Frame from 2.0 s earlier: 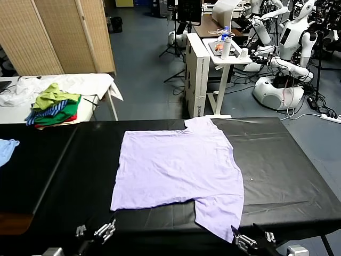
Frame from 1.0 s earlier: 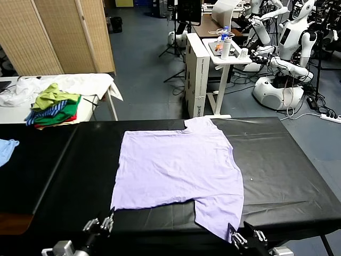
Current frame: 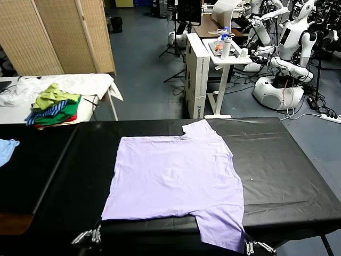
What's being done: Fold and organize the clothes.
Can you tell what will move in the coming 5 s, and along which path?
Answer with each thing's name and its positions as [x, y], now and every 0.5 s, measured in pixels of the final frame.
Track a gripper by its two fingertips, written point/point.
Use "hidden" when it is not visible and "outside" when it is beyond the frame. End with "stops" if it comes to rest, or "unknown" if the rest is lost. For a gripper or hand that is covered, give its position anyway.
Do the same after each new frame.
lavender T-shirt: [178, 181] [176, 171] [175, 165] [174, 163] [174, 162] [175, 161] [175, 161] [174, 161] [174, 171] [172, 181] [171, 183]
robot's left gripper: [102, 217]/[104, 217] [105, 194]/[107, 194] [107, 176]/[109, 176] [106, 175]/[108, 175] [104, 177]/[112, 177] [98, 187]/[120, 186] [98, 188]/[119, 187] [109, 191]/[111, 191] [101, 204]/[103, 204] [93, 218]/[103, 218] [77, 215]/[104, 214]
robot's right gripper: [238, 208]/[236, 208] [232, 169]/[230, 170] [223, 159]/[221, 159] [223, 157]/[221, 157] [231, 165]/[216, 167] [244, 178]/[224, 182] [235, 181]/[225, 184] [235, 187]/[233, 188] [242, 205]/[240, 206] [249, 213]/[229, 219] [249, 178]/[227, 184]

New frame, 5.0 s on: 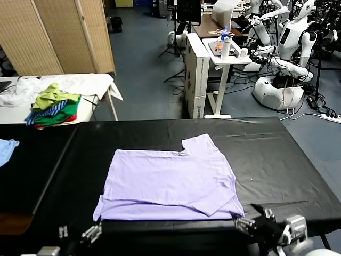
lavender T-shirt: [171, 183] [171, 183] [171, 183] [171, 183] [171, 182] [171, 182] [171, 182] [170, 185] [168, 188] [167, 192] [167, 196]
robot's left gripper: [77, 213]/[103, 212] [85, 176]/[106, 171] [99, 153]/[117, 151] [108, 148]/[125, 146] [115, 149]/[125, 148] [118, 148]/[121, 148] [115, 146]/[116, 145] [108, 150]/[109, 150] [107, 161]/[109, 161] [103, 180]/[105, 180] [101, 198]/[103, 198]
robot's right gripper: [250, 175]/[228, 181] [235, 145]/[215, 149] [224, 139]/[206, 142] [221, 141]/[205, 144] [216, 143]/[207, 144] [211, 138]/[210, 138] [213, 133]/[212, 134] [221, 138]/[219, 138] [226, 161]/[225, 162] [229, 177]/[228, 178] [225, 188]/[224, 189]

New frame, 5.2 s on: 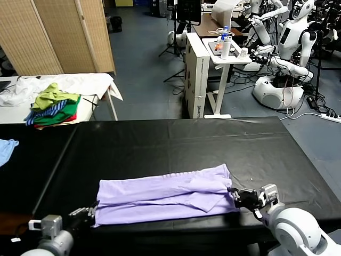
lavender T-shirt: [167, 197] [167, 197] [167, 197] [167, 197] [167, 196] [168, 193] [168, 193] [165, 193] [163, 193] [156, 193] [143, 192]
robot's left gripper: [99, 202]/[104, 202] [83, 197]/[107, 196] [93, 181]/[114, 178] [99, 185]/[116, 182] [108, 181]/[110, 181] [103, 176]/[115, 175] [93, 189]/[114, 185] [98, 197]/[115, 192] [110, 196]/[113, 194] [79, 191]/[83, 191] [56, 184]/[59, 184]
robot's right gripper: [226, 190]/[221, 192] [241, 167]/[220, 173] [234, 164]/[215, 166] [226, 167]/[211, 169] [224, 166]/[222, 166] [234, 167]/[215, 169] [245, 165]/[224, 167] [247, 163]/[226, 165] [248, 162]/[227, 164] [250, 164]/[229, 166] [250, 168]/[229, 168]

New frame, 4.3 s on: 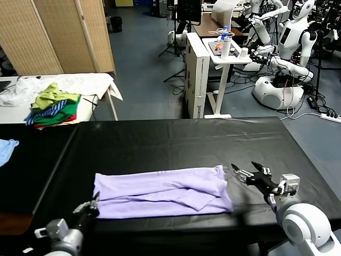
lavender T-shirt: [161, 193] [149, 193] [136, 192] [137, 192] [141, 192] [145, 193] [145, 193] [145, 193] [145, 193] [145, 193] [141, 193]
robot's left gripper: [98, 193]/[101, 192] [48, 187]/[51, 187] [97, 179]/[100, 179] [145, 180]/[148, 180] [157, 181]/[160, 181] [163, 184]/[169, 183] [152, 177]/[170, 175] [108, 175]/[129, 174] [103, 177]/[124, 175] [108, 185]/[127, 180] [108, 193]/[125, 186]
robot's right gripper: [250, 163]/[229, 164] [249, 167]/[228, 168] [254, 171]/[233, 172] [256, 178]/[234, 178] [255, 178]/[233, 179] [250, 176]/[229, 178] [215, 174]/[197, 181] [187, 188]/[169, 200] [192, 183]/[173, 194] [219, 172]/[200, 178] [225, 170]/[205, 175]

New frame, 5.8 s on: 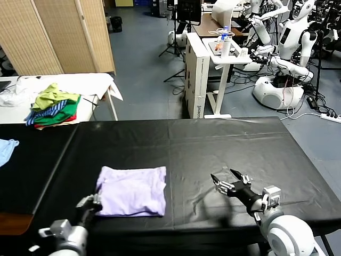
lavender T-shirt: [131, 192] [80, 187] [79, 184] [112, 188] [122, 193] [123, 194] [137, 193] [161, 188] [170, 185] stops
robot's left gripper: [103, 185]/[106, 184] [46, 170]/[49, 171] [71, 164]/[74, 164] [138, 178]/[141, 178] [138, 178]/[159, 179] [115, 175]/[138, 177] [108, 175]/[132, 176] [107, 178]/[130, 177] [100, 184]/[123, 182] [95, 192]/[120, 190] [92, 204]/[117, 202]
robot's right gripper: [228, 169]/[208, 174] [223, 171]/[204, 176] [222, 175]/[203, 180] [222, 176]/[202, 181] [199, 182]/[181, 187] [168, 190]/[149, 198] [159, 197]/[157, 198] [195, 180]/[193, 180] [216, 173]/[198, 181] [232, 168]/[212, 176] [258, 182]/[234, 188]

